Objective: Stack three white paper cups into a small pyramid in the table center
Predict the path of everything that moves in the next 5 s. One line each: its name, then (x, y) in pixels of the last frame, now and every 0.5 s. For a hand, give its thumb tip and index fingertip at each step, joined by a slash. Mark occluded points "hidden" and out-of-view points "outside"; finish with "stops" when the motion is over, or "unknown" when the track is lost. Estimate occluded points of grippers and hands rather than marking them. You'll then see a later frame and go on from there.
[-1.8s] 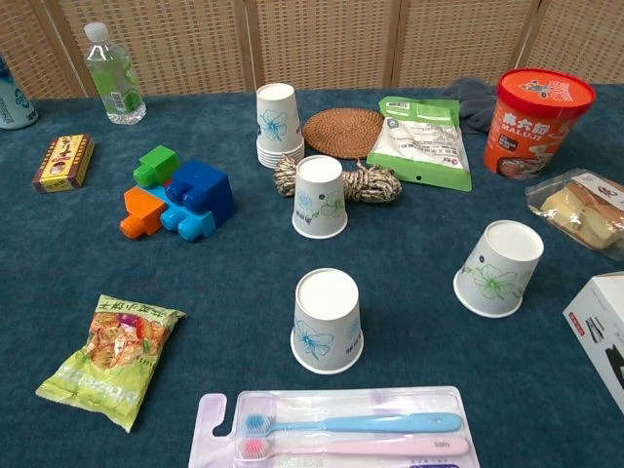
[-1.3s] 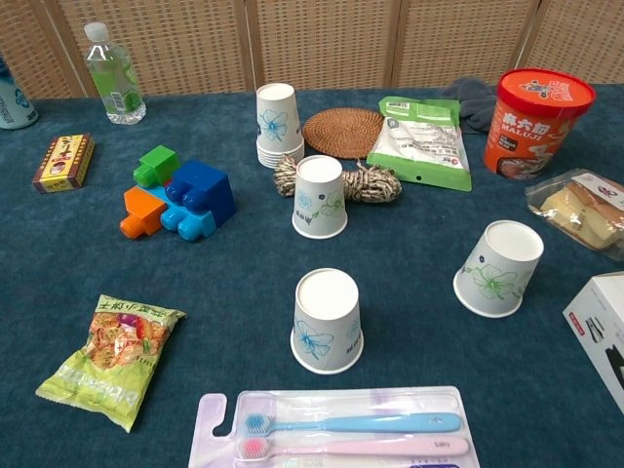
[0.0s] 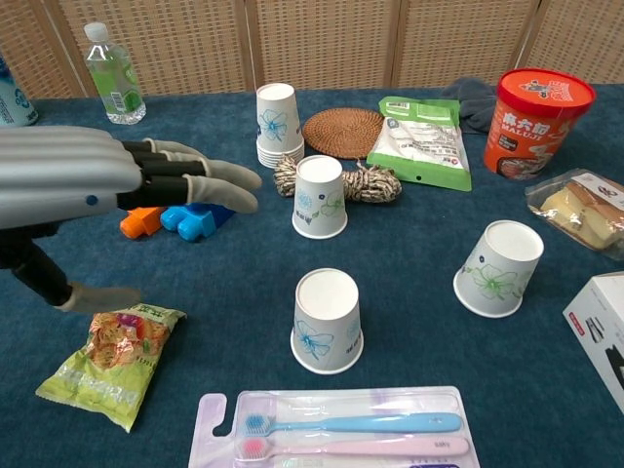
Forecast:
white floral paper cup: (328, 321) (328, 321) (328, 321) (329, 321) (327, 312) (324, 296) (336, 262) (347, 258) (357, 235) stops
left robot hand: (138, 295)/(255, 207) (233, 325)/(345, 243) (287, 344)/(392, 268) (317, 344)/(401, 286) (326, 332)/(383, 297) (328, 316)/(358, 301) (342, 279)/(375, 259) (342, 278)/(404, 232) (310, 246)/(393, 177) (282, 207)/(359, 143) (280, 198)/(348, 143)

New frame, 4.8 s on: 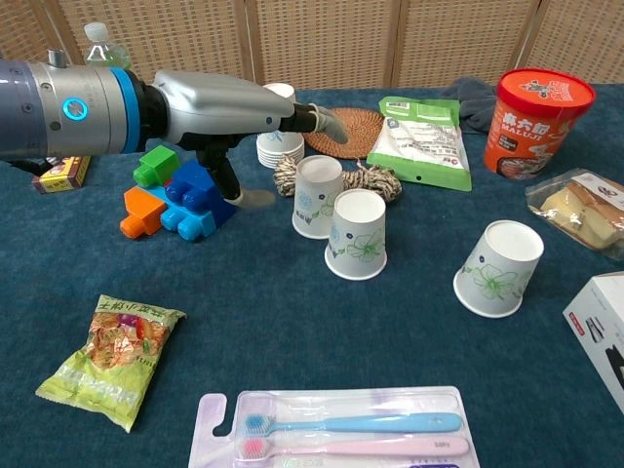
white floral paper cup: (357, 235) (357, 235) (357, 235) (357, 235) (357, 235) (357, 235) (357, 235) (357, 235) (361, 235) (368, 235) (370, 236)
white floral paper cup: (320, 197) (320, 197) (320, 197) (320, 197) (306, 200) (297, 202) (294, 213) (291, 227) (298, 229) (306, 223) (309, 222)
left robot hand: (273, 198)/(345, 141) (290, 199)/(353, 146) (307, 202)/(363, 153) (317, 202)/(357, 175) (318, 201)/(334, 192) (308, 200)/(320, 192) (305, 210)/(317, 203) (301, 226)/(315, 219) (306, 230)/(326, 221) (302, 233)/(337, 215) (297, 236)/(339, 212)

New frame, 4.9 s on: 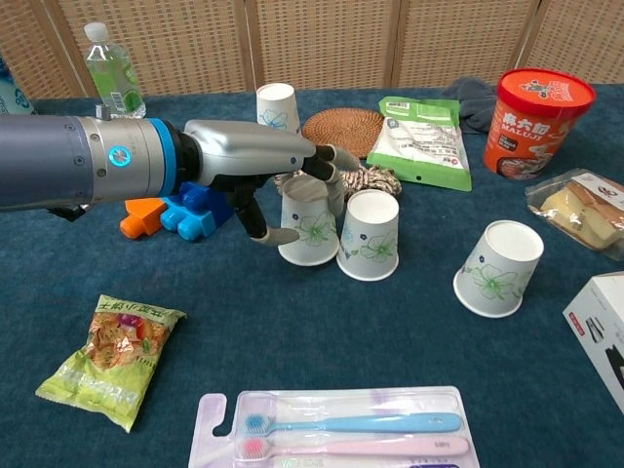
left robot hand: (297, 235)/(337, 214) (294, 241)/(346, 204) (289, 238)/(354, 187) (247, 186)/(316, 121) (144, 127)/(216, 48) (48, 111)/(126, 23) outside outside outside outside outside
right robot hand: outside outside outside outside outside outside (622, 239)/(589, 171) (590, 273)/(508, 202) (546, 280)/(470, 213) (529, 284)/(456, 218) (516, 281)/(451, 225)

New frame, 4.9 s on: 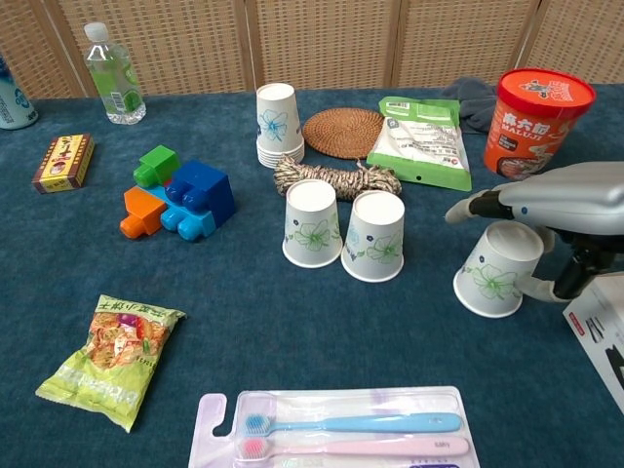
white floral paper cup: (498, 269) (498, 269) (504, 258) (507, 240) (497, 199) (454, 173) (396, 167) (359, 167) (342, 168) stops
right robot hand: (517, 283)/(448, 219) (514, 274)/(466, 247) (519, 260)/(472, 237) (522, 240)/(475, 222) (514, 194)/(463, 180) (470, 162)/(420, 154) (407, 154)/(360, 151) (361, 153)/(321, 152) (340, 156)/(304, 155) (338, 159)/(302, 157) (343, 159)/(298, 148)

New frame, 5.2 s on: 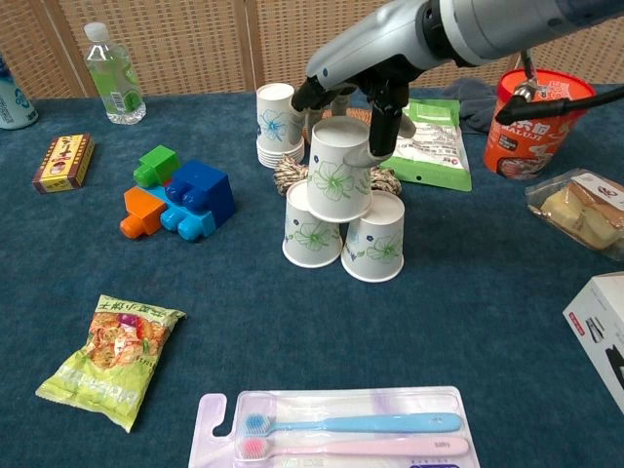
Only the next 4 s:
right robot hand: (345, 159)/(294, 143) (352, 152)/(290, 123) (352, 129)/(289, 94) (389, 82)/(326, 42) (452, 47)/(393, 1) (538, 61)/(481, 12) (599, 89)/(546, 43) outside outside

